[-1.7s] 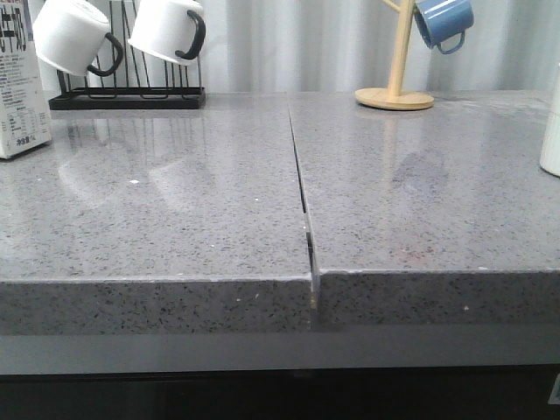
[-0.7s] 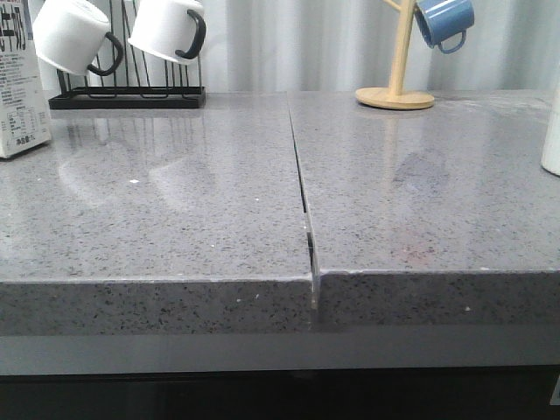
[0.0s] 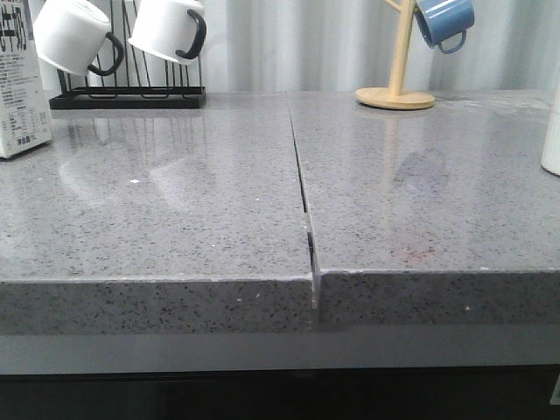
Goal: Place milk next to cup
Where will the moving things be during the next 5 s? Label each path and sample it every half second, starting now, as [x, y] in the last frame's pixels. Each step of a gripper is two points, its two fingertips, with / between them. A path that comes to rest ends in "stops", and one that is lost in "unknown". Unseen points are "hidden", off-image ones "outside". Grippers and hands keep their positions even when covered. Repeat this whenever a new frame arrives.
white HOME mug: [554, 131] [554, 131] [555, 135] [555, 128] [488, 83] [332, 110] [294, 122] [288, 123] stops
robot's right gripper: outside outside outside outside outside [358, 118]/[361, 117] [325, 124]/[361, 120] [434, 80]/[440, 80] outside outside outside

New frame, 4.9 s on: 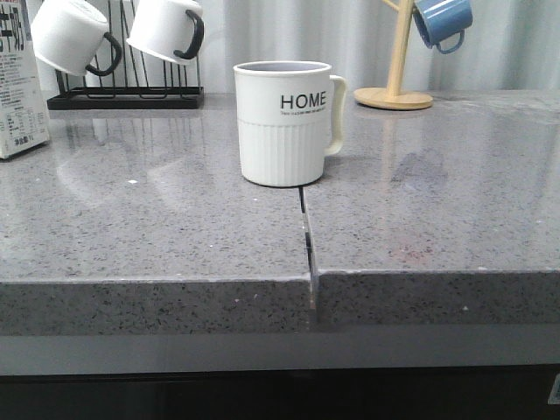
blue and white milk carton: [19, 79] [19, 79] [19, 79] [19, 79] [19, 79] [19, 78] [17, 77] [17, 74] [33, 67] [116, 51] [180, 79]
robot's left gripper: outside outside outside outside outside outside outside outside/[17, 31] outside/[26, 14] outside [177, 23]/[220, 21]

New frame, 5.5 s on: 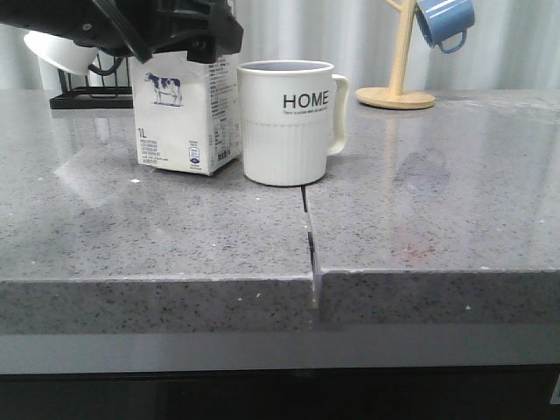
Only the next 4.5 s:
robot's left gripper: [173, 31]/[237, 29] outside outside outside stops

